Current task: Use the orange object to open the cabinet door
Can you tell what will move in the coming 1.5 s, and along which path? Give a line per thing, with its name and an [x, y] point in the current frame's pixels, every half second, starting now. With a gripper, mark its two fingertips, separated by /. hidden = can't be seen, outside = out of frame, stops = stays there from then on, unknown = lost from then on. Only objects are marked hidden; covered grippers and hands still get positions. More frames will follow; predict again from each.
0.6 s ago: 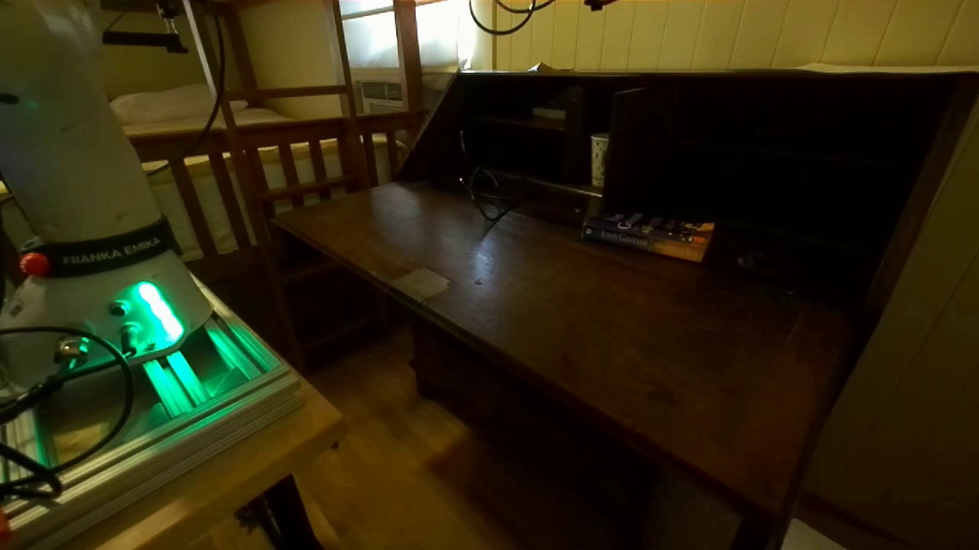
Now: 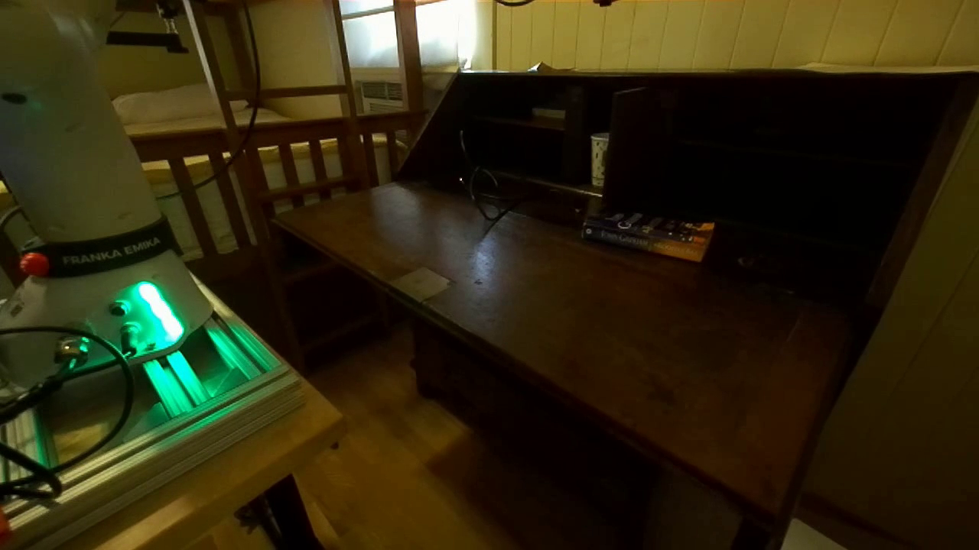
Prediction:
orange-handled tool: hidden [616, 26] [614, 39] [609, 53]
gripper: [606, 5]/outside [600, 25]/[603, 9] [594, 55]/[596, 41] [587, 67]/[589, 55]

